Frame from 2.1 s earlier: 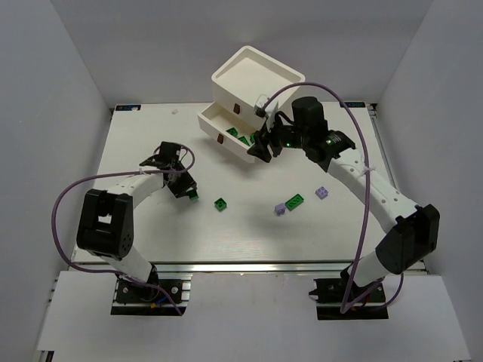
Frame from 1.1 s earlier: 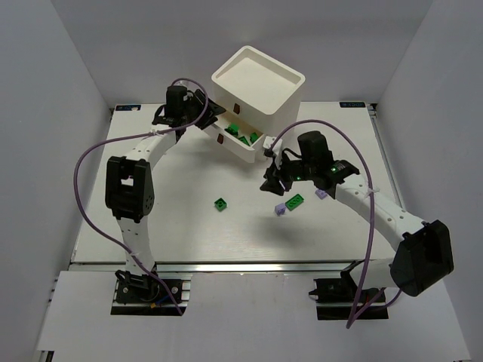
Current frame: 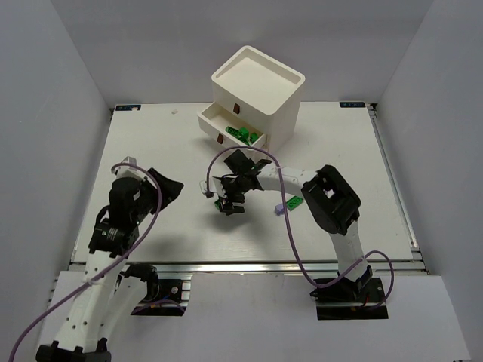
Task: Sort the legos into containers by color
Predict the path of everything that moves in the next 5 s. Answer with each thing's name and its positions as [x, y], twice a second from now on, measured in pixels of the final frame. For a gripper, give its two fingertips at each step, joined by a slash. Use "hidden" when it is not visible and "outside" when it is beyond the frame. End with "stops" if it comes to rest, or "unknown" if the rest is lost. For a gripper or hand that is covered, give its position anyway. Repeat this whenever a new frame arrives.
small green lego brick: [220, 204] [220, 204] [223, 195] hidden hidden [229, 130] [229, 130] [229, 130] [229, 130] hidden hidden
robot's left gripper: [168, 193]/[182, 184] [166, 206]/[179, 195] [170, 215]/[181, 204] [178, 215]/[189, 203] [187, 209]/[197, 199] [212, 195]/[212, 195] [255, 180]/[266, 180] [288, 183]/[300, 190] [296, 192]/[307, 204] [292, 197]/[296, 201] [289, 173]/[297, 176]
robot's right gripper: [226, 214]/[221, 196] [221, 207]/[217, 198] [225, 203]/[223, 195] [230, 135]/[233, 126] [236, 136]/[244, 119] [250, 134]/[251, 129] [289, 160]/[299, 149] [319, 144]/[331, 140] [330, 139]/[342, 136] [328, 147]/[340, 143] [334, 152]/[334, 152]

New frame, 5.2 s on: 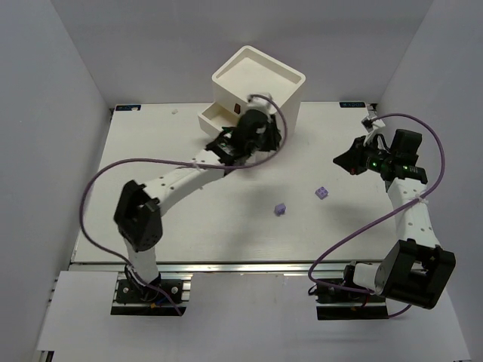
white drawer with brown handle: [233, 131] [233, 131] [233, 131] [233, 131] [235, 131] [243, 126] [254, 118] stops
robot's left gripper: [271, 137]/[280, 137] [230, 122]/[236, 117] [233, 119]/[240, 109] [220, 119]/[220, 119] [179, 186]/[191, 176] [179, 196]/[191, 186] [182, 195]/[194, 185] [206, 184]/[206, 184] [233, 154]/[242, 151] [239, 138]/[249, 140] [244, 137]/[247, 138]
robot's right gripper: [334, 159]/[334, 159] [330, 165]/[330, 165] [315, 177]/[321, 171] [273, 171]/[273, 171] [231, 150]/[231, 150] [239, 140]/[239, 140] [249, 127]/[249, 127] [244, 145]/[244, 144] [263, 176]/[266, 164] [286, 177]/[291, 163] [292, 170]/[298, 158]

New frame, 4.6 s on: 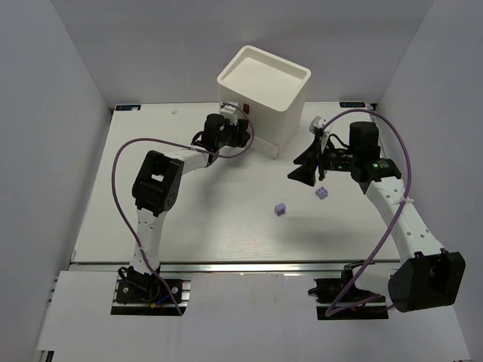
purple lego brick: [321, 193] [321, 193] [321, 193] [321, 193] [321, 193] hidden hidden [258, 134] hidden [257, 154] [257, 154]
white drawer with brown handle: [252, 134] [252, 134] [246, 141] [243, 145] stops
robot's left gripper: [239, 134]/[249, 136] [245, 137]/[246, 137] [237, 149]/[238, 149] [224, 154]/[239, 156] [226, 149]/[226, 149] [224, 172]/[232, 168] [232, 187]/[238, 184] [239, 200]/[248, 198] [247, 203]/[257, 202] [260, 203]/[270, 203] [274, 201]/[288, 201]
robot's right gripper: [287, 175]/[293, 161] [293, 170]/[298, 158] [295, 175]/[301, 162] [299, 185]/[310, 170] [315, 188]/[333, 178] [317, 200]/[330, 193] [310, 195]/[316, 190] [258, 138]/[263, 131] [251, 148]/[259, 138] [256, 143]/[257, 142] [305, 124]/[305, 124]

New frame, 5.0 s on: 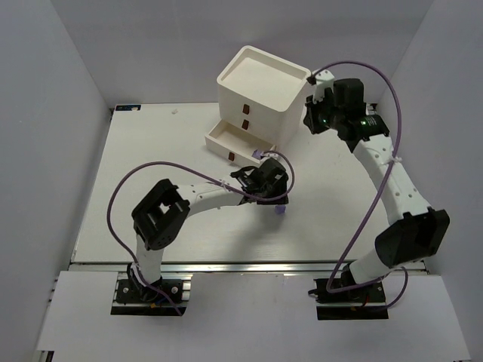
purple lego brick: [280, 209] hidden hidden [253, 148] hidden hidden hidden hidden hidden hidden hidden
white drawer with brown handle: [241, 146] [241, 146] [241, 146] [241, 146] [241, 146] [241, 146] [243, 145] [249, 138] [255, 132] stops
robot's left gripper: [273, 201]/[287, 201] [273, 207]/[284, 210] [266, 191]/[275, 193] [244, 139]/[254, 136] [249, 133]/[249, 133] [219, 173]/[225, 171] [204, 190]/[214, 187] [204, 192]/[214, 188] [203, 192]/[213, 188] [201, 192]/[219, 185] [209, 189]/[226, 187]
robot's right gripper: [303, 122]/[304, 122] [310, 141]/[312, 140] [311, 151]/[312, 151] [309, 171]/[309, 171] [295, 182]/[295, 182] [261, 180]/[261, 180] [252, 168]/[252, 168] [248, 153]/[248, 153] [257, 142]/[257, 142] [244, 174]/[251, 154] [261, 170]/[279, 155]

